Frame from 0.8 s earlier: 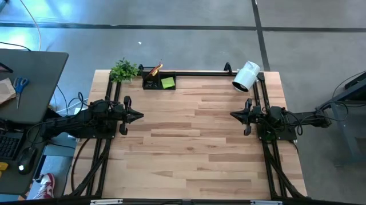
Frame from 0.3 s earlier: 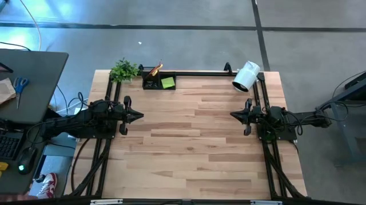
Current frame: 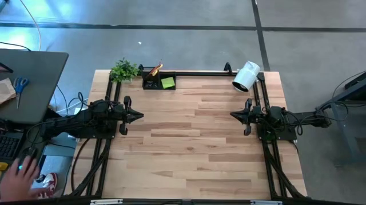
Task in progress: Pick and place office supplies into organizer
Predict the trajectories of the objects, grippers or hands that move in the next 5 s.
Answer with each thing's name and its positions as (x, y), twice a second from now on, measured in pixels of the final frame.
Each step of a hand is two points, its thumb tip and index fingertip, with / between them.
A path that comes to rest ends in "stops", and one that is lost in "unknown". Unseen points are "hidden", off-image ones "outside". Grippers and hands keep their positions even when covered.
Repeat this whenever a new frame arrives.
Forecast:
human hand: (6, 174)/(17, 159) (11, 162)/(19, 150) stops

